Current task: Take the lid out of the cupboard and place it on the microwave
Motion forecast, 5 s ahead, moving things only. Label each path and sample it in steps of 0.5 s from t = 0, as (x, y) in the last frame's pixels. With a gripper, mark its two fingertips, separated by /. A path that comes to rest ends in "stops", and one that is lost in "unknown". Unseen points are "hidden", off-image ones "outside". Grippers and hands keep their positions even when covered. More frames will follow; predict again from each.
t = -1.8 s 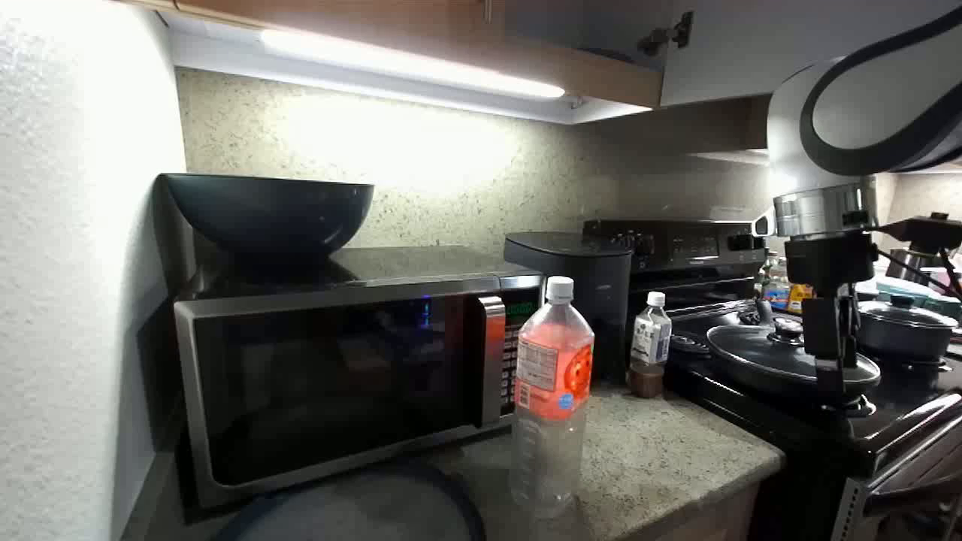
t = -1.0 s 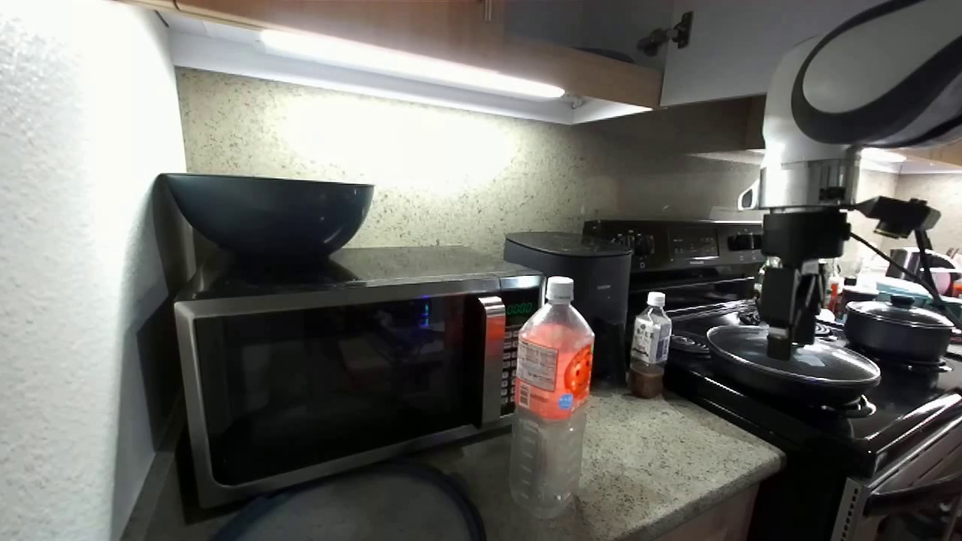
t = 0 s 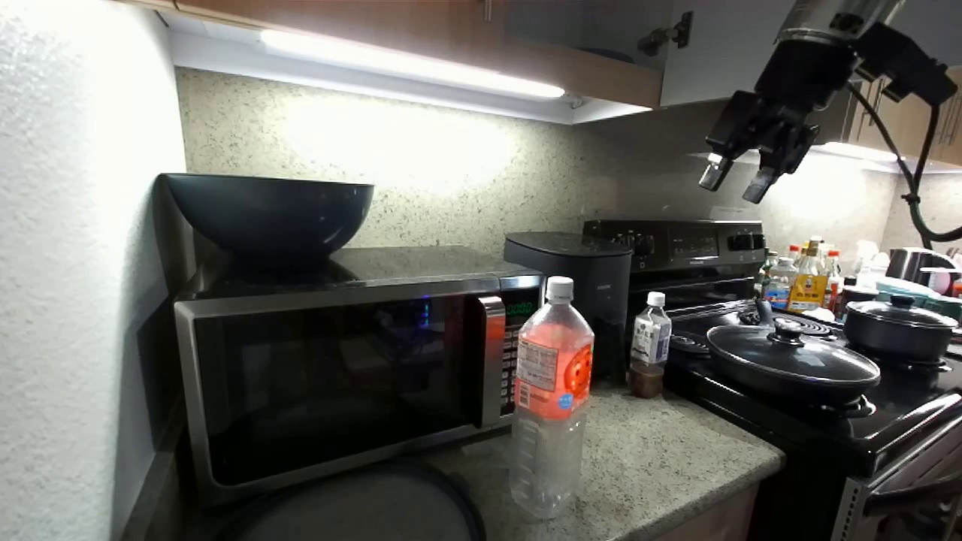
gripper: (749, 201)/(709, 190) (732, 90)/(690, 61) (733, 62)/(692, 28) (686, 14)/outside (666, 10)/outside (641, 36)/outside (639, 46)/(602, 12) (640, 47)/(604, 14) (637, 61)/(603, 31) (636, 65)/(600, 37) (629, 70)/(593, 44)

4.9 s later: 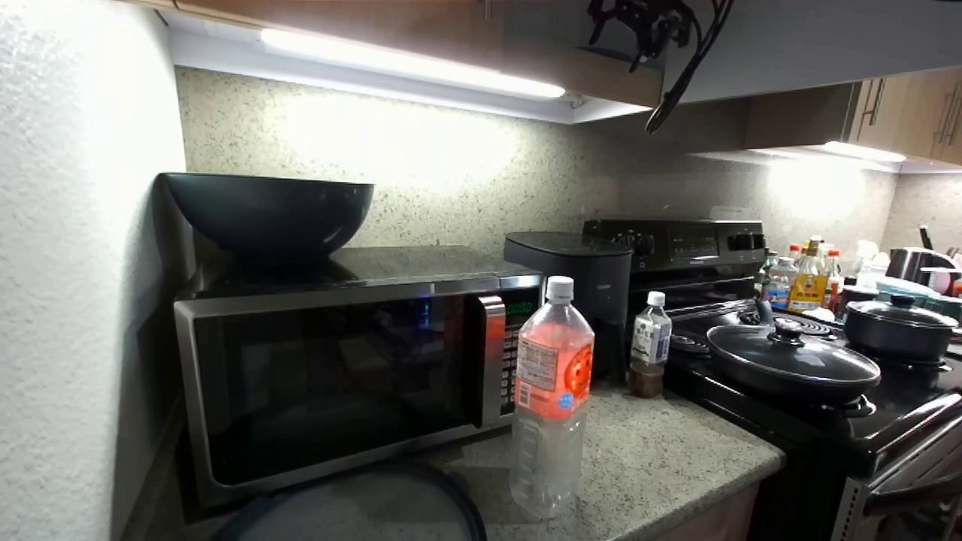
gripper: (631, 70)/(595, 45) (630, 63)/(594, 38) (631, 70)/(594, 46) (630, 79)/(595, 57) (631, 66)/(608, 52) (636, 65)/(612, 51) (634, 70)/(605, 53) (631, 82)/(595, 62) (627, 73)/(606, 61) (628, 63)/(619, 57) (647, 53)/(642, 50)

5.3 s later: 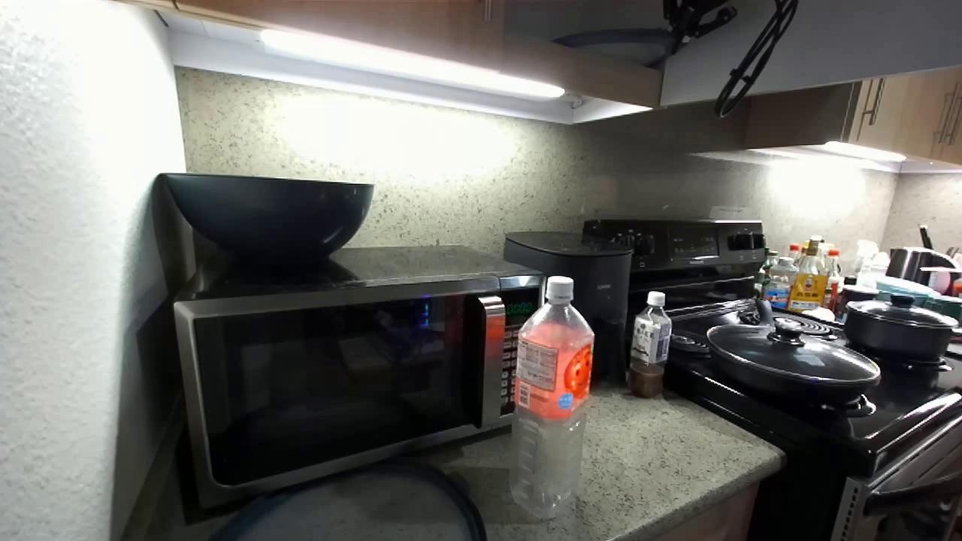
round teal lid: (610, 48) (614, 46) (603, 44) (618, 40) (633, 37) (649, 38) (654, 43) (654, 64) (668, 129) (646, 167) (608, 199)
gripper: (674, 52)/(669, 49) (680, 56)/(675, 53) (669, 55)/(664, 51) (674, 40)/(668, 35) (695, 41)/(689, 36) (727, 53)/(722, 48) (732, 54)/(726, 49) (723, 67)/(717, 62) (727, 86)/(721, 82) (712, 114)/(706, 110) (663, 159)/(657, 154)

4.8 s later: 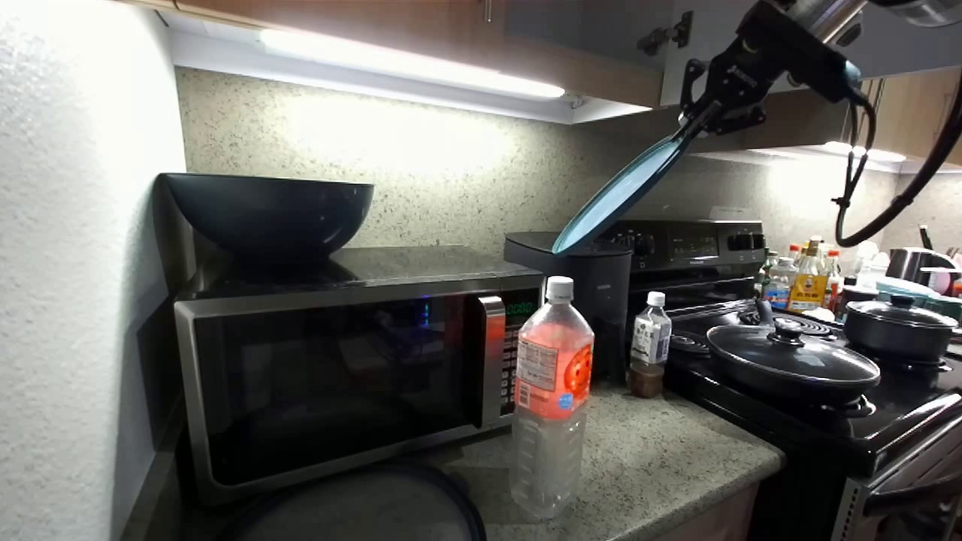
round teal lid: (618, 195) (594, 205) (559, 147) (520, 115) (491, 180) (487, 210) (468, 223) (455, 234) (455, 247) (457, 258) (457, 258)
gripper: (679, 146)/(673, 142) (649, 163)/(644, 158) (623, 110)/(619, 104) (583, 82)/(579, 75) (553, 131)/(548, 124) (551, 158)/(546, 151) (534, 185)/(529, 179) (523, 208)/(519, 203) (533, 244)/(523, 237) (545, 241)/(515, 223) (560, 182)/(520, 151)

